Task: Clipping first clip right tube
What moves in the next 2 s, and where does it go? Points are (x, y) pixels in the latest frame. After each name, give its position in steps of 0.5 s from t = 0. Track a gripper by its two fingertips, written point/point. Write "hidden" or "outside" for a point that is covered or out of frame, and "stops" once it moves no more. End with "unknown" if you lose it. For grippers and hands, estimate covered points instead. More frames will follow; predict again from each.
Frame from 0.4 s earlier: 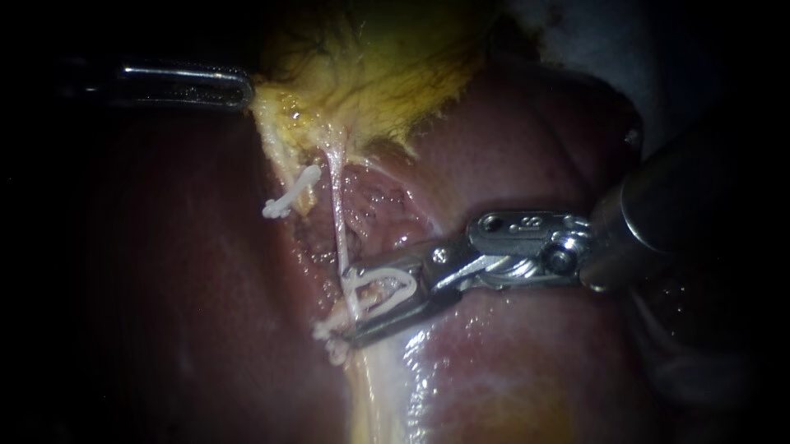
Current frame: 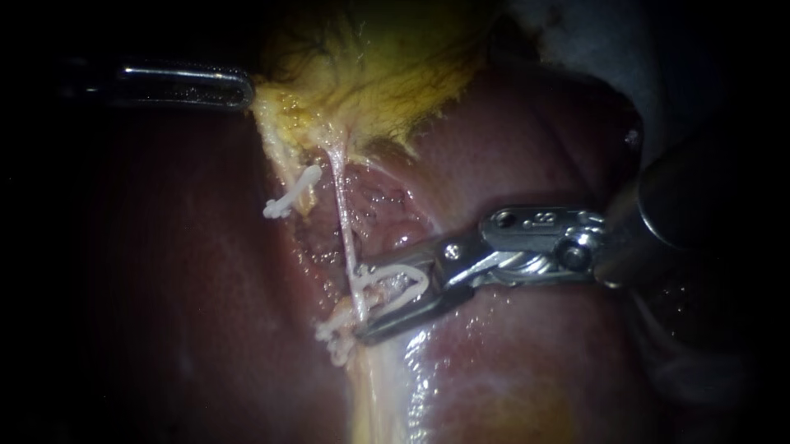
white surgical clip: (391, 290) (401, 284) (388, 284) (367, 311) (367, 338)
right gripper: (357, 270)/(358, 337) (367, 264)/(368, 331) (355, 263)/(356, 329) (325, 294)/(346, 366) (323, 321)/(349, 390)

